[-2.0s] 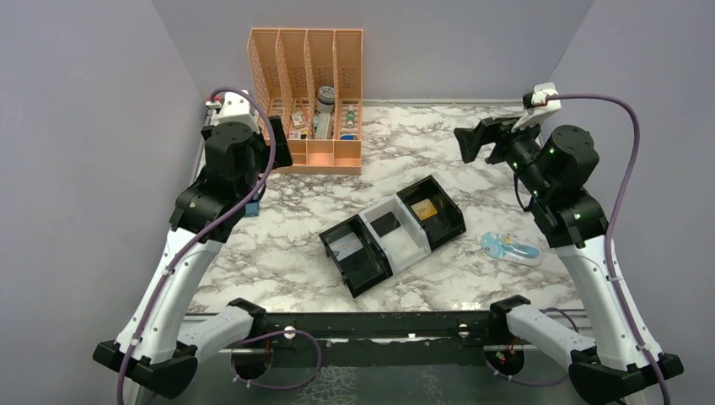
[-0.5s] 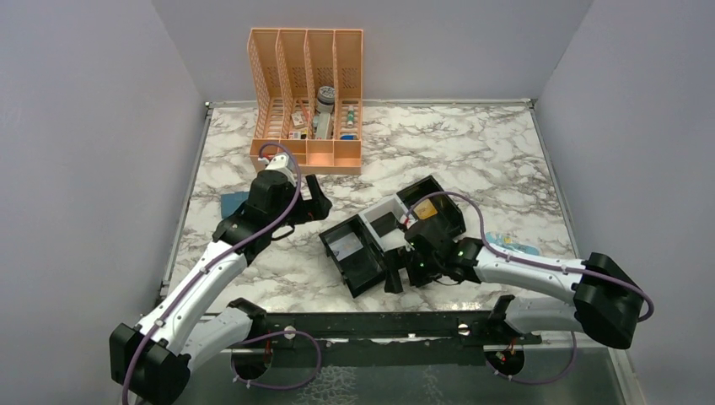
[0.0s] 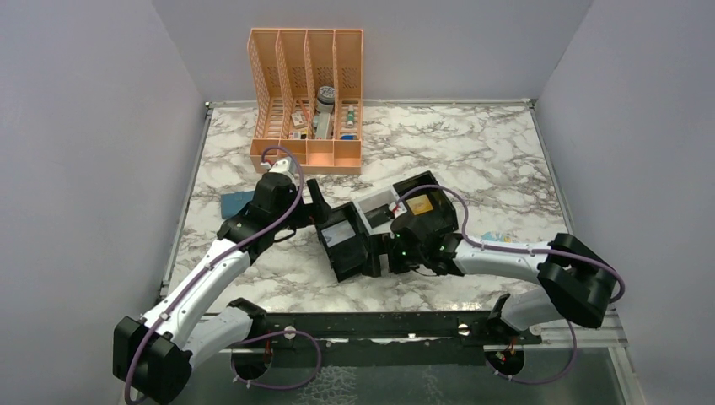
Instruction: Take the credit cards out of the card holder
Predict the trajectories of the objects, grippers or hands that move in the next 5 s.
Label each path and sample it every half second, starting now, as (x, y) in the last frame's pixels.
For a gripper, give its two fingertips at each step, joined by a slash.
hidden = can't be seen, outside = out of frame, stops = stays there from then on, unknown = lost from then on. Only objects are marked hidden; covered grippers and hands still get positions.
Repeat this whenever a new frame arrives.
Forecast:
blue card holder: (239, 205) (239, 205) hidden (239, 205) (239, 205) (243, 205) (263, 212) (290, 234) (304, 262) (304, 265) (305, 268)
black and white three-compartment tray: (387, 225) (380, 209) (378, 199) stops
robot's left gripper: (300, 214)/(330, 208) (295, 218)/(325, 211) (253, 207)/(282, 190) (232, 218)/(253, 194) (231, 209)/(249, 186) (232, 209)/(248, 192) (255, 214)/(272, 203) (281, 237)/(298, 226) (294, 268)/(311, 255) (307, 293)/(328, 286) (303, 268)/(335, 258)
robot's right gripper: (364, 271)/(391, 266) (342, 254)/(369, 250) (341, 242)/(369, 236) (354, 256)/(379, 246) (369, 256)/(395, 244) (379, 253)/(407, 240) (381, 250)/(410, 238) (383, 246)/(412, 234) (381, 247)/(410, 235) (369, 255)/(396, 244) (397, 198)/(428, 197)

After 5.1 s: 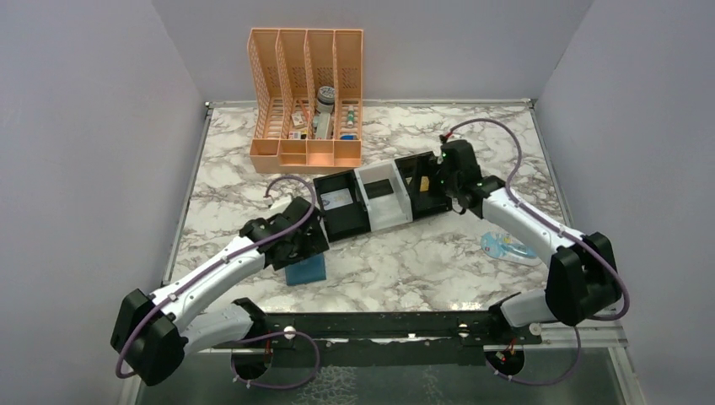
blue card holder: (305, 269) (305, 270) (315, 277) (333, 289) (337, 290) (338, 289) (339, 288) (341, 287) (342, 286) (347, 283) (377, 267)
robot's left gripper: (291, 260)/(323, 248) (277, 264)/(307, 251) (294, 260)/(319, 248) (328, 268)/(352, 261) (303, 277)/(327, 262) (316, 300)/(330, 292) (327, 294)/(337, 288) (329, 293)/(339, 286) (329, 292)/(339, 286) (330, 292)/(340, 286) (324, 270)/(348, 257)
robot's right gripper: (411, 186)/(442, 188) (420, 185)/(449, 188) (416, 196)/(443, 200) (412, 245)/(427, 246) (377, 291)/(386, 289) (363, 295)/(371, 294) (358, 293)/(360, 293) (355, 288)/(361, 287) (354, 287)/(359, 286) (356, 288)/(357, 288) (393, 268)/(394, 268)

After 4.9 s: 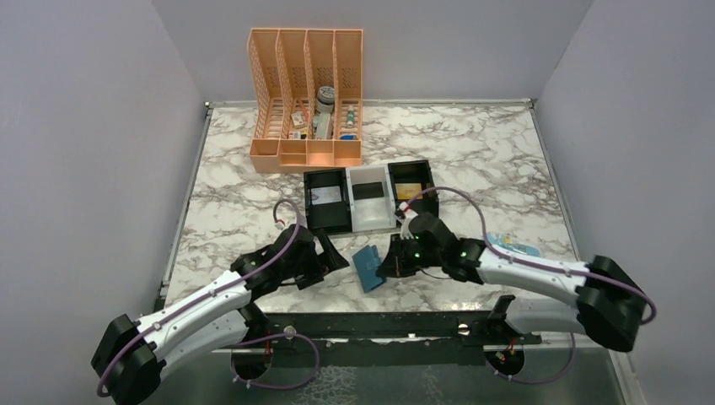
blue card holder: (370, 269) (405, 261) hidden hidden hidden hidden (390, 271) stops
robot's left gripper: (324, 277)/(348, 264) (311, 265)/(339, 251) (287, 264)/(315, 246) (275, 268)/(303, 247) (291, 256)/(320, 241) (346, 262)/(371, 260) (381, 261)/(399, 267) (373, 265)/(385, 271) (382, 270)/(386, 273) (378, 269)/(382, 271) (356, 262)/(376, 269)
robot's right gripper: (377, 272)/(379, 272) (412, 264)/(414, 264) (403, 265)/(405, 265) (386, 277)/(391, 274) (384, 255)/(404, 250) (400, 263)/(415, 262) (400, 269)/(407, 269) stops

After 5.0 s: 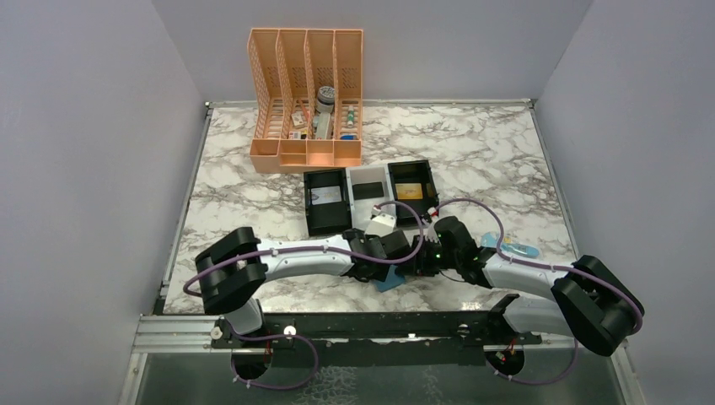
robot's left gripper: (355, 262)/(376, 269) (353, 252)/(382, 249) (359, 266)/(381, 266) (354, 272)/(372, 271) (357, 274)/(368, 273) (364, 273)/(365, 273) (362, 268)/(362, 268) (382, 253)/(383, 253) (346, 273)/(346, 273) (335, 276)/(335, 276) (323, 269)/(346, 264)
robot's right gripper: (397, 270)/(402, 271) (397, 270)/(402, 271) (397, 270)/(402, 271) (396, 270)/(402, 271) (396, 270)/(402, 271) (397, 271)/(403, 271) (393, 262)/(405, 263) (405, 243)/(419, 244) (395, 252)/(408, 252) (368, 268)/(373, 266) (364, 276)/(369, 275)

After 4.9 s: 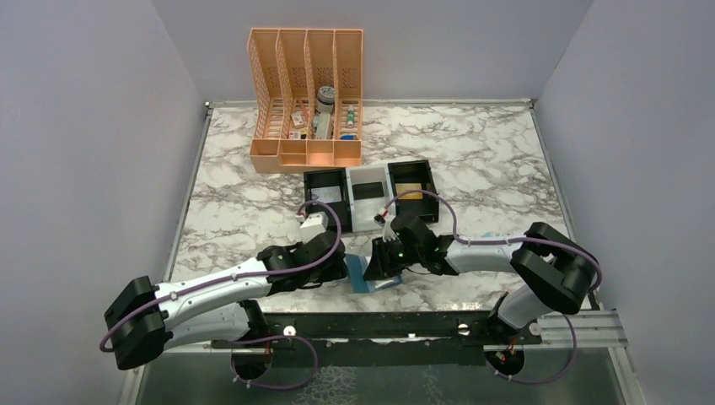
robot's left gripper: (326, 270)/(345, 267) (332, 270)/(356, 262) (337, 270)/(357, 263) (345, 269)/(349, 268) (345, 268)/(348, 267) (346, 267)/(349, 266) (346, 267)/(348, 267) (347, 269)/(349, 269) (346, 270)/(350, 269) (340, 269)/(359, 263) (345, 270)/(357, 267)
robot's right gripper: (364, 276)/(369, 275) (363, 276)/(368, 275) (363, 276)/(367, 275) (365, 271)/(371, 269) (382, 252)/(396, 251) (385, 265)/(399, 264) (382, 269)/(394, 267) (369, 269)/(379, 268) (358, 280)/(367, 279) (359, 281)/(370, 281) (363, 266)/(374, 265)

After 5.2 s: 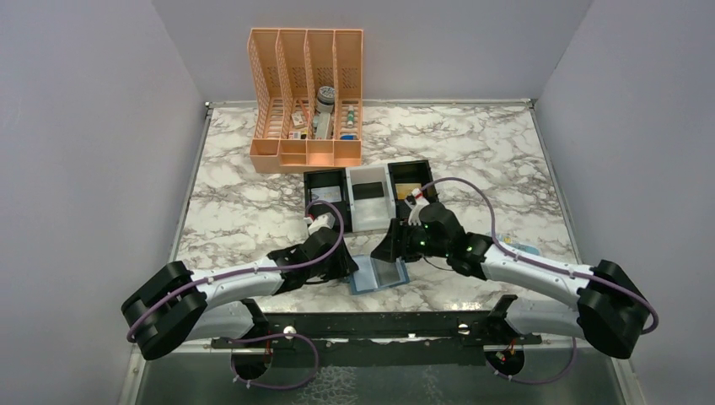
robot's right gripper: (373, 253)/(387, 252) (386, 263)/(399, 263) (384, 267)/(396, 267) (380, 269)/(390, 268) (374, 268)/(384, 268) (369, 268)/(377, 268) (359, 272)/(366, 272) (363, 263)/(372, 262) (372, 262)/(379, 262) (373, 264)/(380, 264) (371, 274)/(377, 274)

